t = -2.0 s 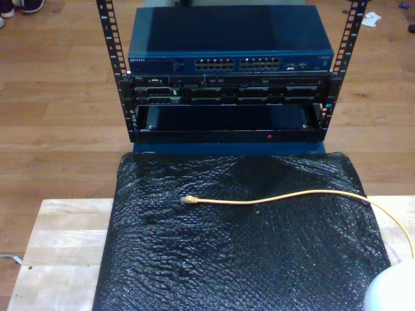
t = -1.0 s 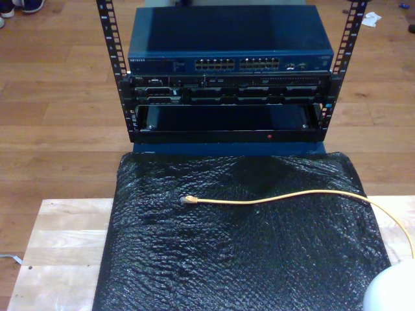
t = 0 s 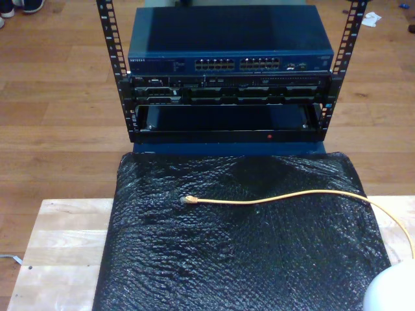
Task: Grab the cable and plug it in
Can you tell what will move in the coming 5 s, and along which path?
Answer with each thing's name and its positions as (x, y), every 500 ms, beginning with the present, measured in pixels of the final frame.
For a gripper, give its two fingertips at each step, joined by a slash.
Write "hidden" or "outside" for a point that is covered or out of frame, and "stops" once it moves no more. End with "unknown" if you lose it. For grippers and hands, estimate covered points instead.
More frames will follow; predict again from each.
robot's left gripper: outside outside outside outside outside outside (44, 291)/outside (65, 282)/outside (69, 275)/outside stops
robot's right gripper: outside outside outside outside outside outside outside outside outside outside (412, 160)/(406, 119)

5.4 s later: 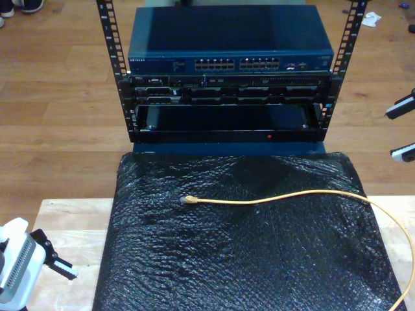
robot's right gripper: (404, 158)/(398, 118) (388, 150)/(383, 110) (371, 144)/(370, 105) (321, 166)/(319, 129) (267, 188)/(265, 152) (241, 198)/(243, 162) (224, 208)/(228, 173) (208, 216)/(213, 181) (197, 204)/(202, 174) (200, 205)/(202, 180) (201, 205)/(202, 185)

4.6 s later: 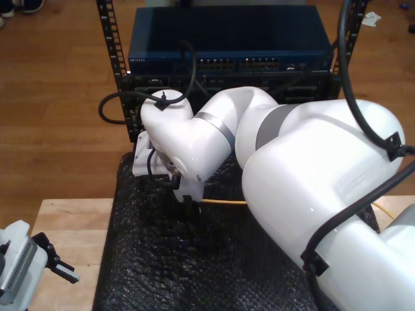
yellow ethernet cable: (326, 192) (326, 192) (326, 192) (326, 192) (325, 192) (325, 191) (325, 191) (323, 189) (323, 185) (336, 189) (340, 191)
robot's left gripper: (72, 281)/outside (72, 281)/outside (72, 281)/outside (71, 281)/outside (72, 281)/outside (72, 281)/outside (71, 280)/outside (72, 280)/outside (70, 268)/outside (98, 246)/(84, 290) (156, 215)/(146, 256)
robot's right gripper: (201, 206)/(202, 182) (201, 205)/(202, 185) (201, 203)/(202, 187) (201, 203)/(202, 188) (201, 203)/(202, 191) (202, 201)/(202, 195) (202, 199)/(202, 194) (194, 189)/(194, 185) (194, 179)/(194, 174) (228, 174)/(228, 169) (241, 167)/(241, 162)

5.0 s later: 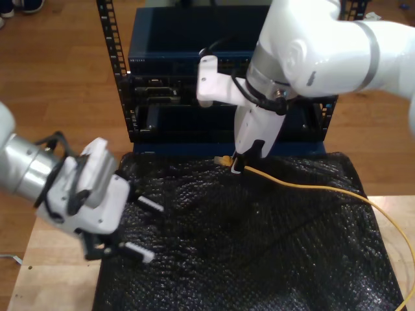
robot's left gripper: (156, 215)/(146, 256) (175, 163)/(171, 197) (204, 139)/(203, 173) (212, 132)/(211, 167) (221, 129)/(218, 165) (224, 136)/(221, 165) (226, 143)/(224, 160) (227, 147)/(226, 156) (227, 150)/(227, 154) (227, 148)/(227, 153) (222, 147)/(222, 150)
robot's right gripper: (241, 167)/(241, 162) (256, 155)/(257, 150) (253, 151)/(253, 146) (253, 151)/(253, 146) (252, 153)/(252, 148) (251, 156)/(251, 151) (251, 157)/(251, 152) (250, 157)/(250, 152) (250, 157)/(250, 152) (252, 163)/(252, 140) (263, 153)/(256, 110)

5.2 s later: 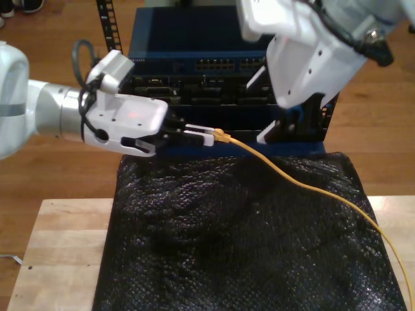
yellow ethernet cable: (331, 194) (314, 197) (306, 195) (300, 194) (294, 194) (292, 196) (289, 198) (290, 196) (290, 194) (296, 189) (298, 187)
robot's left gripper: (209, 139)/(208, 142) (185, 140)/(183, 142) (178, 134)/(175, 136) (171, 132)/(167, 134) (164, 125)/(159, 126) (163, 128)/(158, 129) (161, 128)/(156, 129) (164, 130)/(159, 130) (163, 129)/(158, 130) (163, 129)/(157, 130) (167, 128)/(149, 131)
robot's right gripper: (267, 136)/(258, 88) (269, 123)/(258, 69) (242, 119)/(232, 62) (218, 140)/(205, 77) (198, 155)/(181, 89) (189, 147)/(176, 87) (184, 137)/(175, 98) (181, 131)/(175, 104) (179, 126)/(176, 108) (179, 123)/(176, 111) (178, 122)/(176, 114)

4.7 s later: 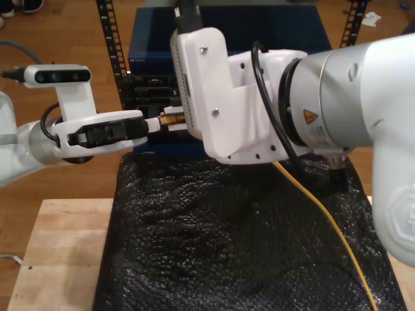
yellow ethernet cable: (298, 186) (297, 187) (302, 174) (333, 154) (358, 169) (362, 181) (366, 187) (367, 193) (366, 199) (366, 203) (363, 199)
robot's left gripper: (163, 129)/(157, 130) (175, 127)/(133, 133) (179, 121)/(139, 128) (175, 113)/(151, 123) (137, 139)/(130, 156) (96, 167)/(93, 194) (37, 206)/(20, 242) outside outside outside outside
robot's right gripper: (178, 122)/(176, 113) (177, 121)/(176, 113) (177, 108)/(176, 100) (248, 92)/(248, 85) (294, 127)/(295, 121) (300, 154)/(300, 150) (315, 172)/(315, 167) (316, 176)/(317, 171) (317, 188)/(318, 184) (318, 193)/(318, 189) (311, 176)/(312, 172)

